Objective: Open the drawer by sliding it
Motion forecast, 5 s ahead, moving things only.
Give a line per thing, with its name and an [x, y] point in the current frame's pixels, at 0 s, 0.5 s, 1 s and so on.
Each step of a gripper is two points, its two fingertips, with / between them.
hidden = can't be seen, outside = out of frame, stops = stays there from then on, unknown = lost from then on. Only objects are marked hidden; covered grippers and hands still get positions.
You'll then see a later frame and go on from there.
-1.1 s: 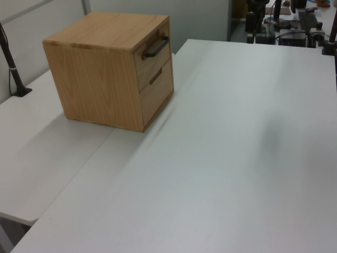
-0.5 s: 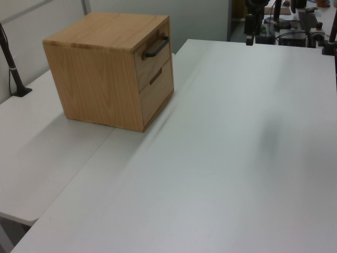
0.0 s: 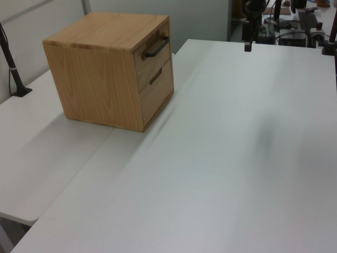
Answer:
wooden drawer with black handle: [129, 55] [129, 55] [129, 55] [129, 55] [129, 55] [129, 55] [129, 55] [131, 55] [144, 56] [171, 59] [174, 59]
gripper: [255, 42]/[248, 52] [255, 36]/[246, 46] [258, 37]/[242, 46] [238, 39]/[215, 40] [202, 53]/[181, 42] [174, 52]/[160, 35] [162, 49]/[157, 43] [162, 49]/[159, 46] [178, 50]/[175, 47] [213, 51]/[210, 48] [218, 41]/[215, 38]

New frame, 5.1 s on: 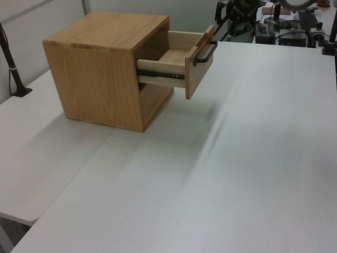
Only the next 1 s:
gripper: [220, 40]/[215, 36] [244, 33]/[220, 23] [260, 33]/[242, 38]

